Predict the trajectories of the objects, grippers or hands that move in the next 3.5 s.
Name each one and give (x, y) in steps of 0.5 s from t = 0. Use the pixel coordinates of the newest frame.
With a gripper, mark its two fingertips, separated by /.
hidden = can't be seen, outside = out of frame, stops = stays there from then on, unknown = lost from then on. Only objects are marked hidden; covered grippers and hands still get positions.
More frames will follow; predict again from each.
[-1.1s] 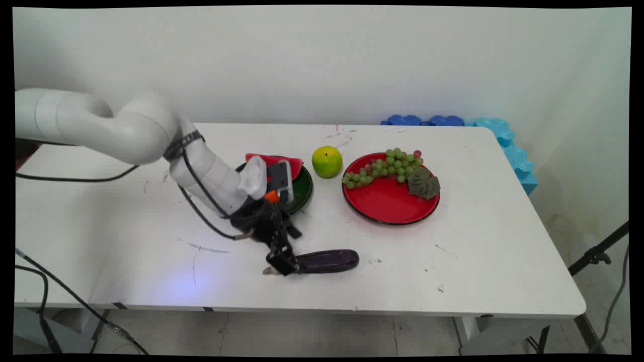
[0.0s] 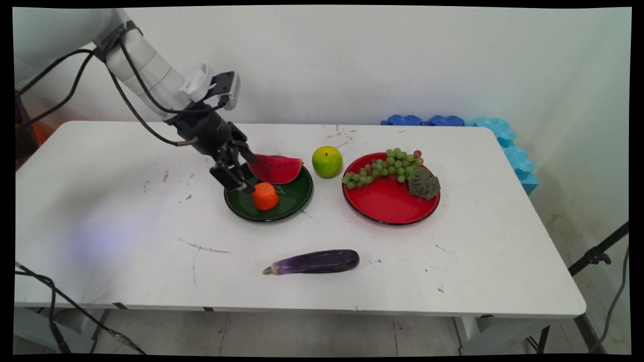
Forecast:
small orange fruit: (265, 196) (265, 196) (265, 196) (267, 195) (279, 174) (297, 159) (315, 176) (320, 211)
black robot gripper: (247, 190)/(256, 161) (247, 199)/(257, 172) (262, 203)/(270, 179) (269, 200)/(273, 182) (282, 178)/(286, 161) (300, 163)/(304, 146) (318, 180)/(321, 163) (323, 215)/(325, 197)

